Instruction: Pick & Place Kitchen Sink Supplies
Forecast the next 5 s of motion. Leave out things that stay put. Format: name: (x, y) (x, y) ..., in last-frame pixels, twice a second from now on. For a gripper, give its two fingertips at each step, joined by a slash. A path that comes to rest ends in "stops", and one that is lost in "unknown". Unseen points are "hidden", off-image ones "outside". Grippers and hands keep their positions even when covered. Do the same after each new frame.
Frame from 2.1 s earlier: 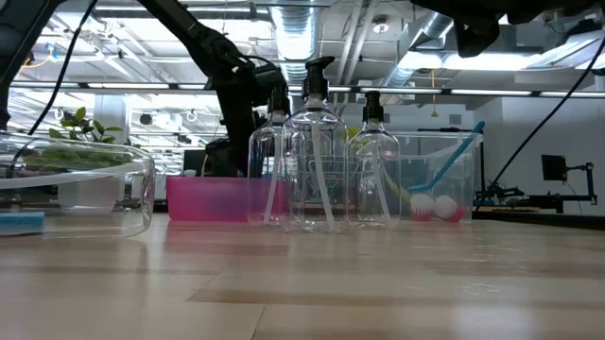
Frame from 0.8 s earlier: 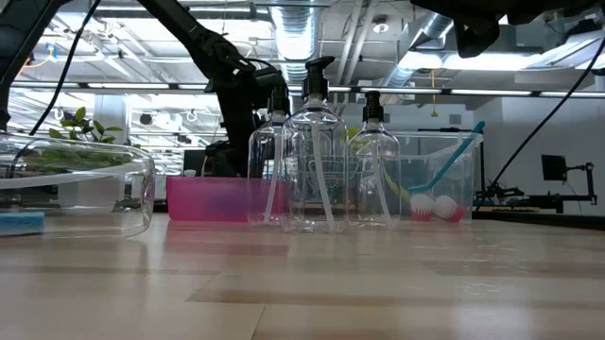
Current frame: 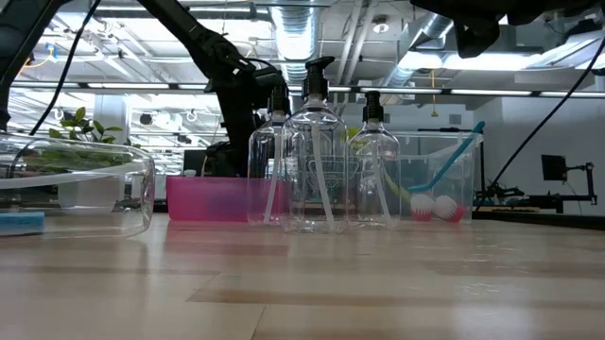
blue sponge: (11, 223) (11, 223) (11, 223) (11, 223) (11, 223) (11, 223) (11, 223) (11, 223) (21, 225) (55, 225) (100, 203)
left gripper: (248, 201)/(257, 195) (248, 201)/(257, 195) (248, 201)/(257, 195) (252, 167)/(263, 164) (235, 124)/(246, 120) (169, 132)/(179, 122) (92, 161)/(104, 154) (14, 191)/(28, 185) (8, 224)/(17, 204) (49, 232)/(55, 208) (110, 196)/(117, 187)

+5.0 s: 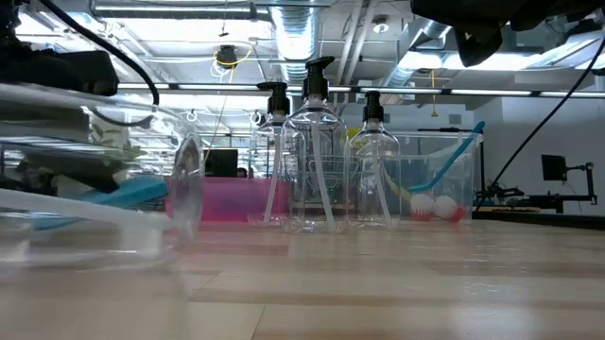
blue sponge: (100, 203) (129, 178) (155, 149) (173, 72) (167, 9) (149, 0) (192, 14) (199, 10) (189, 0) (195, 12) (213, 59)
clear pump bottle: (57, 178) (72, 171) (84, 165) (72, 170) (59, 178) (54, 183) (51, 185) stops
left gripper: (110, 196)/(117, 187) (134, 172)/(141, 162) (156, 144)/(162, 133) (169, 68)/(173, 59) (178, 11)/(180, 2) outside (202, 15)/(207, 8) outside outside outside (210, 57)/(216, 51)

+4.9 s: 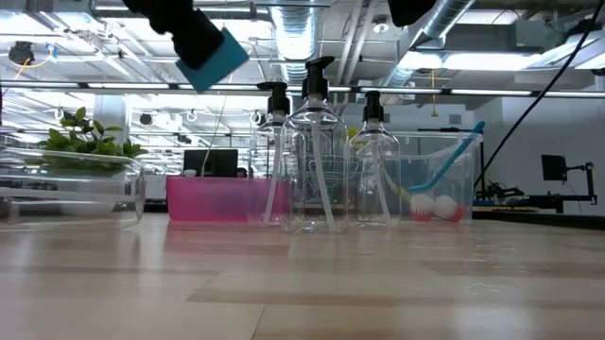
blue sponge: (213, 59) hidden hidden hidden (253, 18) (249, 13) (247, 6) (256, 5) (269, 6) (281, 7) (279, 4)
left gripper: (210, 57)/(216, 51) outside outside outside (246, 2)/(250, 0) outside outside outside outside outside outside

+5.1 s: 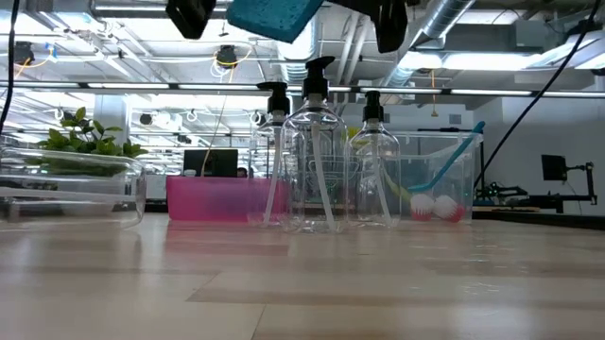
blue sponge: (278, 3) (270, 0) hidden hidden hidden (267, 0) (264, 0) (259, 0) (204, 30) (209, 84) (219, 147)
left gripper: outside outside outside outside outside outside outside outside (194, 30)/(199, 26) (199, 83)/(204, 80) (209, 145)/(213, 143)

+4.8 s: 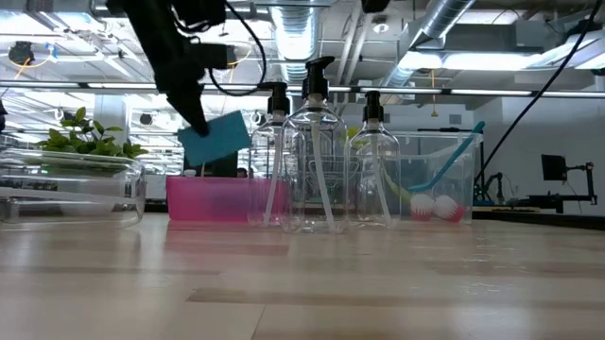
blue sponge: (215, 138) (225, 161) (225, 168) (226, 178) (226, 187) (226, 190) (227, 191) (227, 194) stops
left gripper: (204, 136)/(209, 133) (216, 160)/(220, 157) (216, 167)/(220, 164) (216, 176)/(220, 173) (214, 186)/(219, 183) (213, 188)/(220, 185) (213, 184)/(220, 181) (212, 179)/(220, 175) (211, 174)/(219, 170) (216, 95)/(222, 91) outside

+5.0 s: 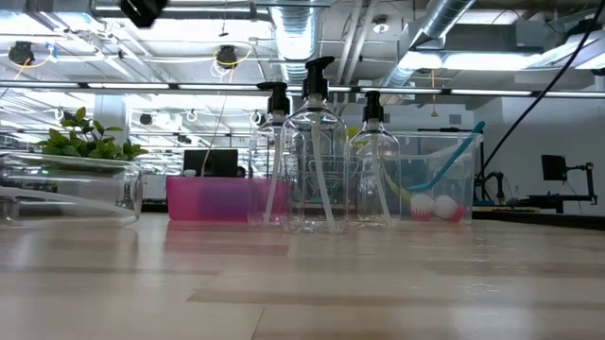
right gripper: outside (374, 8)/(378, 2) outside (357, 10)/(363, 4) (372, 22)/(380, 21) (395, 86)/(414, 93) (365, 114)/(386, 116) (361, 113)/(388, 116) (356, 114)/(383, 118) (353, 112)/(377, 117) (354, 108)/(371, 110)

